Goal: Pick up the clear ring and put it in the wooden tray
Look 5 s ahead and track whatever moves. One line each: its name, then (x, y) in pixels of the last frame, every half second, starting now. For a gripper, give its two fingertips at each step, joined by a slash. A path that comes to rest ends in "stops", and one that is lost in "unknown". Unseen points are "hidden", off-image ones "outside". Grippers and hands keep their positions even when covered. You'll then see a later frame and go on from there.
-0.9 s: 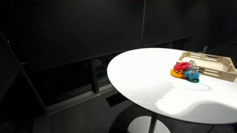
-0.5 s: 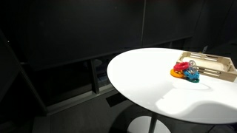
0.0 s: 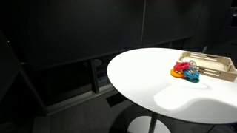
gripper: outside/(236, 26) (221, 21)/(202, 26) (207, 34)/(189, 39) (205, 37)/(187, 42) (201, 38)/(185, 42) (193, 44)/(179, 46) (191, 55)/(179, 58) (193, 60)/(180, 63) (194, 60)/(181, 63) (196, 61)/(183, 65) (199, 64)/(186, 68)

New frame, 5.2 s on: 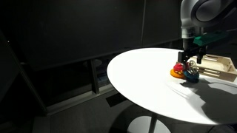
clear ring: (192, 67) (191, 67) (190, 66) (189, 64) (189, 59) (191, 51) (190, 52) (189, 58) (187, 64) stops
red ring: (181, 67) (180, 67) (177, 67) (174, 67) (173, 66) stops
gripper: (199, 64)/(185, 68) (195, 64)/(181, 69) (190, 67)/(182, 70) (188, 66)/(183, 67) (188, 59)/(184, 60) (191, 53)/(186, 53) (190, 53)/(185, 54) (189, 58)/(184, 59) (194, 56)/(181, 58) (194, 47)/(180, 50) (195, 42)/(184, 45)

